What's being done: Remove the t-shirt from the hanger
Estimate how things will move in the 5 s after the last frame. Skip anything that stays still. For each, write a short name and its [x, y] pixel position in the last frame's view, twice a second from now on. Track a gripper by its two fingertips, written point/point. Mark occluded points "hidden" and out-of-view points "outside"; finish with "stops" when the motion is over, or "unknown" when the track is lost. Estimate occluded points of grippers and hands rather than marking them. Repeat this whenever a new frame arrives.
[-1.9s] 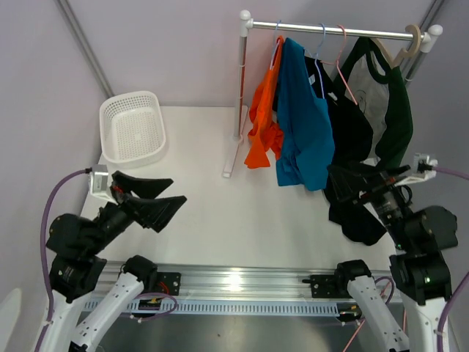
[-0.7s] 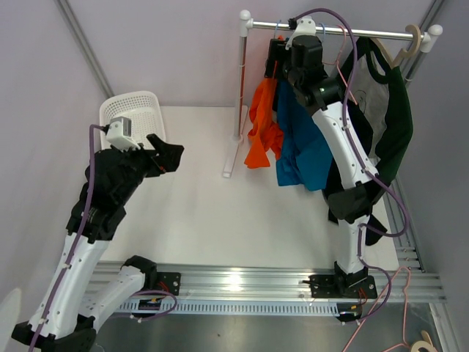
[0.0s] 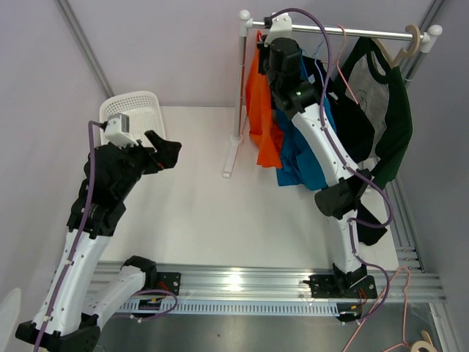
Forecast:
orange t-shirt: [264, 111] [262, 113] [265, 149] [264, 149] [261, 155] [262, 155] [256, 178] [268, 184] [251, 203] [222, 178] [186, 139]
light blue wire hanger: [264, 57] [264, 53] [282, 93] [282, 97] [279, 107] [285, 104] [275, 117] [286, 116] [292, 142] [290, 120] [282, 83]
robot's left gripper: [154, 148]/[179, 143] [158, 140]/[186, 141] [226, 180]/[247, 209] [259, 179]/[259, 179] [258, 218]/[258, 218] [238, 208]/[238, 208] [261, 211]/[261, 211] [286, 255]/[286, 255] [233, 198]/[233, 198] [189, 148]/[189, 148] [160, 42]/[160, 42]
robot's right gripper: [265, 52]/[265, 52] [274, 41]/[274, 41] [297, 85]/[297, 85] [291, 104]/[291, 104] [289, 87]/[290, 87] [302, 89]/[302, 90] [280, 98]/[281, 98] [297, 80]/[297, 81] [294, 97]/[294, 97] [296, 104]/[296, 104] [277, 54]/[277, 54]

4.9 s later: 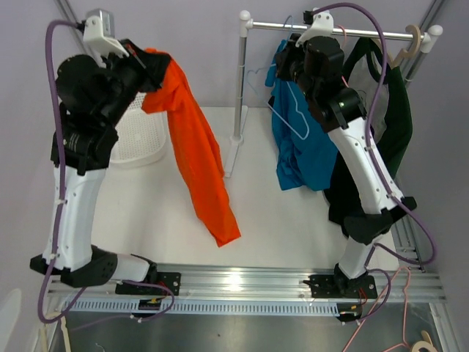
orange t-shirt: [193, 143] [157, 124] [134, 117] [141, 129] stops
teal t-shirt: [301, 125] [301, 125] [301, 125] [301, 125] [301, 125] [301, 125] [301, 125] [301, 125] [297, 118] [291, 135] [286, 155]
light blue wire hanger: [282, 84] [279, 79] [276, 75] [265, 76] [258, 76] [258, 75] [259, 74] [257, 73] [261, 73] [258, 74] [257, 75]
light blue wire hanger: [312, 72] [312, 72] [312, 72] [312, 72] [312, 72] [312, 72] [312, 72] [312, 72] [311, 62] [301, 97] [306, 121]
robot's left gripper: [168, 55]/[168, 55] outside [104, 78]/[104, 78] [128, 109]/[128, 108] [128, 106]/[144, 86] [113, 70]/[138, 52] [146, 89]/[176, 80] [146, 90]/[177, 81] [173, 88]/[205, 90] [244, 143]/[268, 169] [266, 201]/[284, 234]
robot's right gripper: [278, 56]/[278, 56] [278, 45]/[278, 45] [268, 52]/[269, 52] [254, 57]/[254, 57] [253, 58]/[253, 58] [258, 72]/[277, 70] [303, 57]/[322, 59] [303, 62]/[320, 63] [314, 47]/[314, 47] [317, 65]/[317, 65] [324, 110]/[324, 110]

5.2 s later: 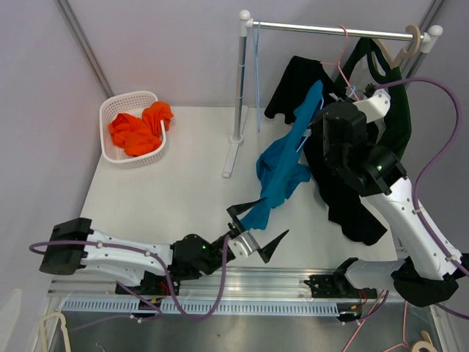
teal t-shirt: [285, 161] [283, 164] [281, 166] [280, 157] [266, 169] [226, 161] [179, 144] [150, 108] [140, 113] [143, 127] [142, 128]
light blue wire hanger: [310, 127] [307, 127] [304, 128] [302, 118] [305, 116] [306, 136] [311, 89] [298, 74] [278, 75] [269, 76] [273, 76]
robot's left gripper: [267, 198]/[288, 229] [258, 192]/[283, 212] [257, 186]/[258, 186] [267, 216]/[267, 216] [259, 210]/[259, 210] [191, 119]/[191, 119] [170, 57]/[170, 57] outside [93, 16]/[93, 16] [132, 103]/[132, 103] [127, 102]/[139, 81]
robot's right gripper: [321, 112]/[321, 112] [316, 113]/[316, 113] [313, 112]/[313, 112] [316, 96]/[316, 96] [304, 92]/[304, 92] [311, 115]/[311, 115] [318, 64]/[318, 64] [303, 45]/[303, 45] [279, 51]/[279, 51] [265, 57]/[265, 57] [266, 58]/[277, 58]

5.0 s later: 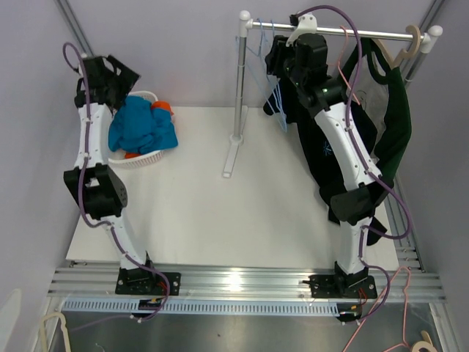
black t-shirt: [333, 142] [333, 142] [333, 142] [332, 142] [330, 145] [324, 148] [321, 189] [322, 184] [314, 195] [292, 192] [269, 195]
light blue wire hanger: [273, 76] [265, 76] [262, 75] [259, 75] [265, 72] stops
pink wire hanger: [338, 81] [338, 81] [338, 81] [336, 81] [331, 79] [345, 95] [338, 141] [338, 143] [354, 146] [346, 139] [361, 167]
robot's left gripper: [127, 97]/[140, 76] [145, 111]/[167, 97] [155, 129]/[181, 120] [150, 128]/[177, 122] [160, 130]/[189, 129] [222, 152]/[247, 177] [290, 209]/[306, 242] [289, 177]/[306, 194] [288, 223]/[288, 223] [263, 157]/[263, 157] [233, 167]/[233, 167]
robot's right gripper: [268, 58]/[280, 58] [336, 48]/[361, 50] [320, 69]/[341, 69] [327, 62]/[332, 62] [328, 57]/[328, 57] [352, 68]/[352, 68] [359, 119]/[359, 119] [363, 123]/[363, 123] [366, 123]/[366, 123] [341, 103]/[341, 103] [368, 115]/[369, 115]

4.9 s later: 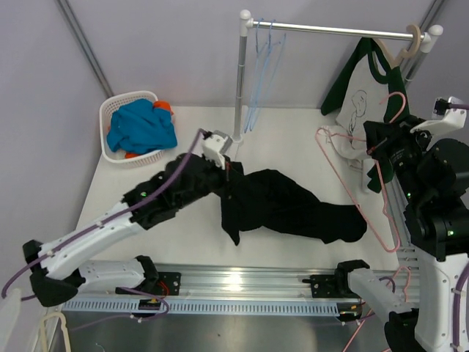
black t-shirt: [284, 205] [170, 132] [150, 83] [151, 111] [156, 131] [158, 135] stops
green and white shirt: [368, 113] [368, 113] [368, 113] [368, 113] [368, 113] [368, 113] [368, 113] [367, 113] [362, 112] [348, 109] [336, 144]
pink wire hanger: [363, 174] [345, 124] [330, 78] [297, 79] [284, 81] [281, 77] [282, 76] [282, 75] [281, 75] [274, 75] [275, 76]
beige wooden hanger: [393, 62] [393, 62] [393, 62] [393, 62] [393, 62] hidden [393, 62] [392, 62] [386, 62] [360, 59] [356, 94]
robot's left gripper: [242, 174]/[242, 174] [165, 28]/[165, 28] outside [107, 27]/[107, 27] [143, 113]/[151, 94] [135, 89]/[152, 68] [174, 155]/[195, 149] [179, 162]/[200, 159] [175, 162]/[196, 162] [171, 162]/[193, 164] [183, 160]/[206, 169]
robot's right gripper: [366, 120]/[366, 120] [341, 77]/[341, 77] [322, 36]/[322, 36] [285, 41]/[285, 41] [270, 53]/[276, 52] [324, 49]/[353, 54] [397, 63]/[426, 72] [392, 62]/[410, 67] [393, 52]/[397, 54] [363, 45]/[364, 45] [367, 82]/[368, 82]

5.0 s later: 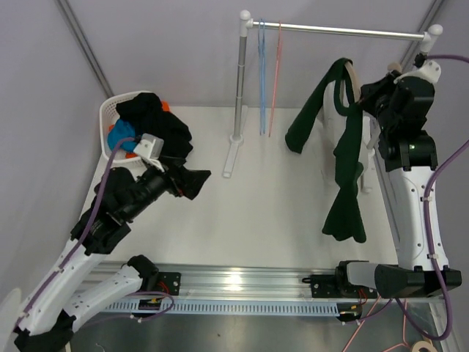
green and white shirt: [335, 147] [319, 165] [320, 165] [318, 170] [313, 171] [310, 155] [308, 165] [301, 167] [295, 182] [264, 140] [153, 95]
light blue wire hanger: [261, 76] [254, 74] [254, 73] [250, 72] [243, 73] [250, 73] [248, 73] [243, 72] [247, 73] [256, 65] [252, 71]
light blue wire hanger: [264, 76] [258, 74] [259, 73] [256, 73] [250, 73] [258, 73] [255, 73] [251, 72] [255, 73] [264, 65] [258, 71]
pink wire hanger: [276, 76] [270, 76] [274, 76] [270, 75] [263, 77] [272, 75] [267, 74] [265, 73] [269, 75] [271, 68] [264, 75]
beige wooden hanger: [355, 97] [340, 132] [340, 131] [344, 131] [341, 132] [330, 158] [330, 174] [341, 214] [330, 156] [333, 93] [329, 83]
white and metal clothes rack: [326, 92] [326, 92] [326, 92] [323, 94] [320, 97] [320, 97] [320, 97] [320, 97] [320, 97] [316, 104] [323, 97]
robot's left gripper: [187, 160]/[210, 171] [260, 187]/[279, 218] [301, 187]/[302, 189] [283, 208]/[283, 208] [280, 202]/[280, 202] [295, 162]/[295, 162] [282, 162]/[282, 162] [282, 152]/[282, 152] [283, 179]/[283, 179] [227, 56]/[227, 56] outside
robot's right gripper: [366, 87]/[366, 87] [356, 121]/[356, 122] [355, 120]/[355, 121] [366, 119]/[366, 119] [353, 110]/[353, 110] [351, 117]/[351, 117] [341, 134]/[341, 134] [347, 174]/[348, 174] [338, 123]/[339, 124] [344, 59]/[344, 59] [338, 48]/[338, 48]

